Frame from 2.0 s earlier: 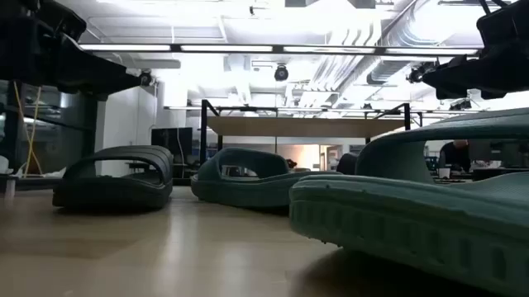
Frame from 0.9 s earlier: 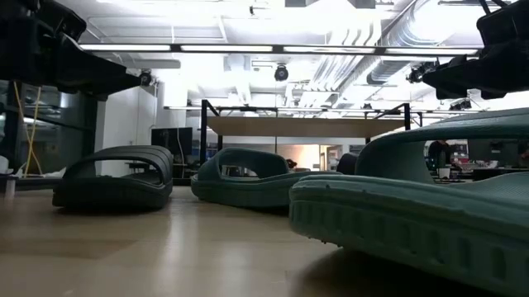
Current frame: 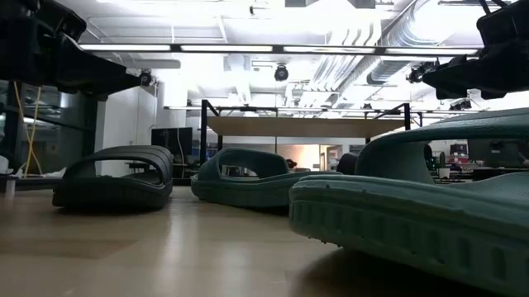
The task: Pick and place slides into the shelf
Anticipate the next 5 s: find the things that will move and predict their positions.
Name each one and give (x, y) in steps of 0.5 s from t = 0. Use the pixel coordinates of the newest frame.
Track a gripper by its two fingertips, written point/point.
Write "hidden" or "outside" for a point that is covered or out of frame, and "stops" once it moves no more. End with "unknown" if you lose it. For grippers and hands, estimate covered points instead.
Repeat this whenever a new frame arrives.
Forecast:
robot's left gripper: (142, 82)/(132, 76) (142, 82)/(132, 76) (142, 82)/(132, 76) (143, 80)/(132, 79) (143, 80)/(132, 79) (141, 79)/(128, 74) (143, 80)/(133, 72) (143, 73)/(134, 64) (141, 33)/(131, 16) (137, 11)/outside (142, 22)/outside
robot's right gripper: (437, 77)/(422, 80) (437, 77)/(422, 80) (437, 77)/(422, 80) (437, 77)/(422, 80) (437, 77)/(422, 80) (437, 78)/(422, 79) (437, 77)/(422, 76) (441, 43)/(425, 51) (431, 12)/(418, 25) outside outside

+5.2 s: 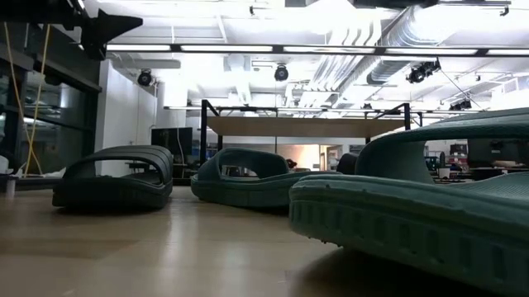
green slide sandal: (264, 181) (264, 181) (264, 181) (264, 181) (264, 181) (264, 182) (259, 185) (248, 185) (246, 185) (246, 185) (253, 166)
robot's left gripper: (142, 21)/outside (142, 16)/outside (141, 12)/outside stops
robot's right gripper: (351, 2)/(348, 3) (313, 69)/(313, 58) (292, 117)/(292, 104) (273, 149)/(272, 135) (272, 151)/(272, 138) (270, 153)/(270, 140) (263, 169)/(264, 156) (240, 162)/(242, 149) (231, 175)/(233, 161) (236, 169)/(236, 168) (238, 151)/(238, 151)

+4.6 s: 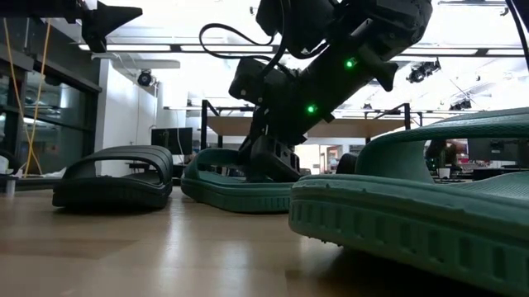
green slide sandal: (246, 185) (255, 161) (265, 137) (275, 100) (292, 67) (317, 62) (322, 78) (331, 63) (348, 79) (361, 92) (361, 100)
robot's left gripper: (141, 10)/outside (141, 10)/outside (141, 11)/outside (141, 11)/outside (141, 12)/outside (141, 12)/outside (142, 16)/outside (142, 20)/outside stops
robot's right gripper: (236, 169)/(236, 168) (241, 148)/(242, 148) (250, 130)/(250, 130) (270, 82)/(270, 82) (290, 52)/(290, 52) (313, 54)/(313, 54) (319, 71)/(319, 71) (327, 60)/(327, 60) (354, 74)/(354, 74) (356, 81)/(356, 81) (356, 90)/(356, 90)

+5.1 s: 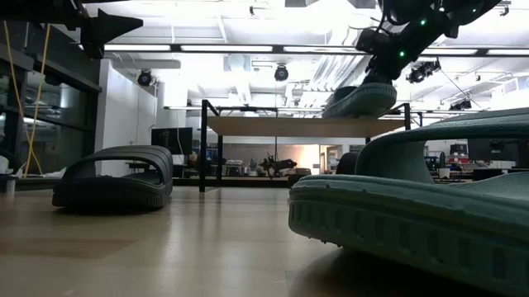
green slide sandal: (361, 102) (365, 108) (368, 108) (370, 107) (373, 106) (375, 106) (376, 108) (377, 109) (378, 106) stops
robot's right gripper: (355, 93)/(355, 93) (359, 102)/(359, 102) (364, 101)/(364, 101) (366, 97)/(366, 97) (369, 99)/(369, 99) (371, 99)/(371, 99) (370, 106)/(370, 105) (374, 108)/(375, 102) (371, 100)/(373, 93) (371, 93)/(373, 87) (364, 99)/(366, 93)

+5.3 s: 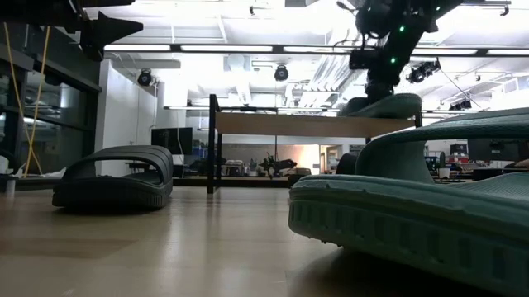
robot's right gripper: (365, 112)/(367, 106) (366, 116)/(368, 110) (364, 116)/(366, 110) (370, 115)/(373, 107) (372, 105)/(375, 98) (374, 106)/(379, 101) (372, 102)/(378, 96) (381, 98)/(388, 89) (382, 98)/(388, 89) (384, 99)/(390, 89) (381, 102)/(387, 94)

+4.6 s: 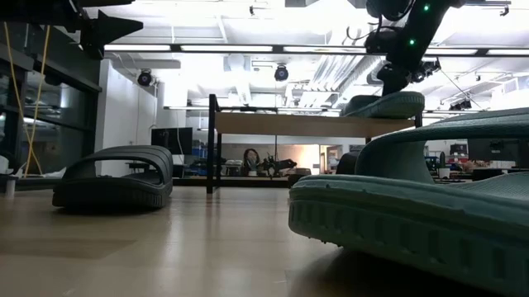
robot's right gripper: (382, 100)/(388, 91) (382, 103)/(388, 95) (371, 70)/(378, 67) (353, 13)/(356, 29) outside/(370, 2) outside outside outside outside/(398, 4) outside/(390, 28) (393, 24)/(389, 55)

